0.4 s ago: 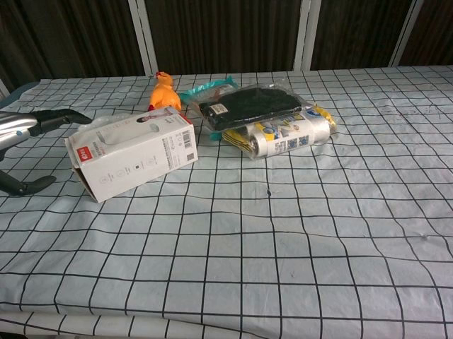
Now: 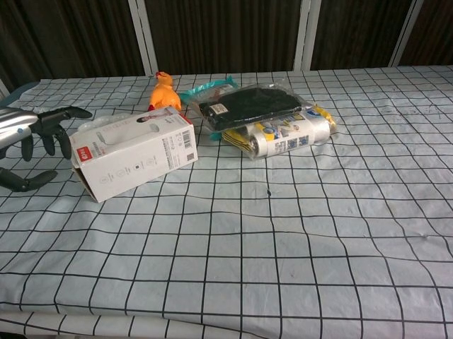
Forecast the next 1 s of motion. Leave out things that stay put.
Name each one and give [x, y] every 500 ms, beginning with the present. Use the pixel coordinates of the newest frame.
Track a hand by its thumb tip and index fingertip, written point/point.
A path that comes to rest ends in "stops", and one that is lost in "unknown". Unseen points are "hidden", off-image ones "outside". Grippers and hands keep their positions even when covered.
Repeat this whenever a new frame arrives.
left robot hand: [57, 173]/[91, 115] [63, 167]/[98, 147] [61, 159]/[97, 124]

